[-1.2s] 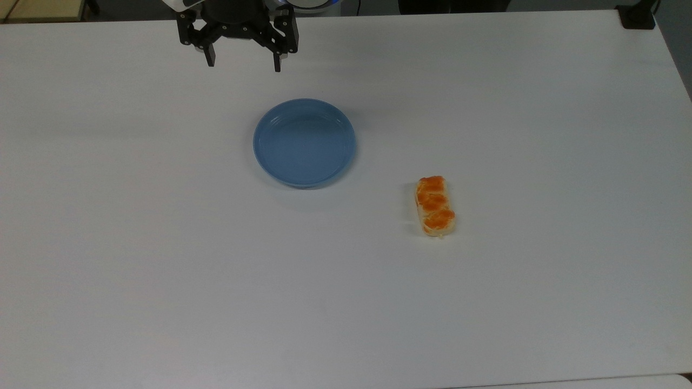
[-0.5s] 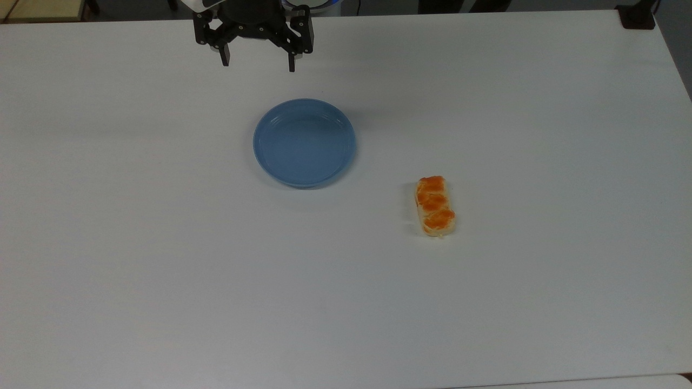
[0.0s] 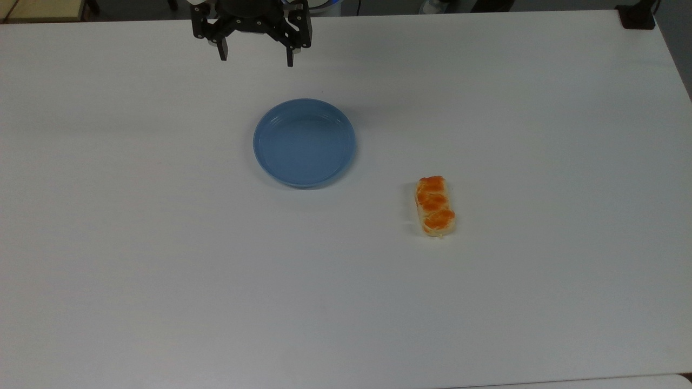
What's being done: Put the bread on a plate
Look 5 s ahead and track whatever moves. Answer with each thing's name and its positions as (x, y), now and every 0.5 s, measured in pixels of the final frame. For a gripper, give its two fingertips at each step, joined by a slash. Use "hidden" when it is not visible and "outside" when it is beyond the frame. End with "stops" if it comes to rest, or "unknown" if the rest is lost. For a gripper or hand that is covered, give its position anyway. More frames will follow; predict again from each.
golden bread roll: (435, 206) (435, 206) (435, 206) (435, 206) (435, 206) (435, 206) (435, 206) (435, 206) (435, 201) (406, 179) (330, 148)
gripper: (227, 57)/(288, 63) (243, 57)/(304, 64) (328, 73)/(388, 74) (375, 133)/(429, 132) (386, 160)/(436, 160) (390, 176)/(439, 177) (406, 187)/(453, 188) (408, 200)/(454, 203) (427, 207)/(450, 208) (402, 174)/(426, 173) (315, 144)/(339, 142)

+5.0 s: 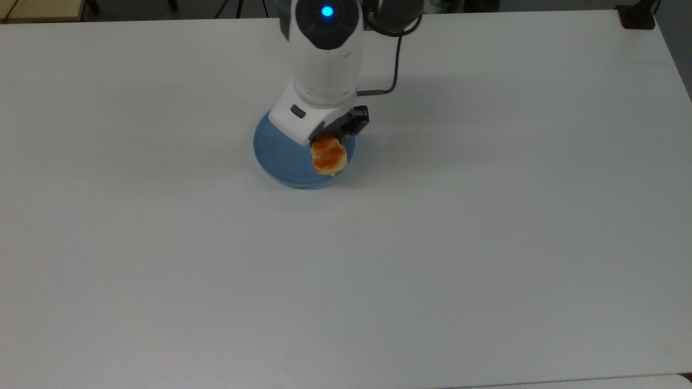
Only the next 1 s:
golden bread roll: (327, 147) (313, 143) (311, 141)
gripper: (313, 142)/(337, 140) (296, 131)/(324, 129) (284, 130)/(331, 126)

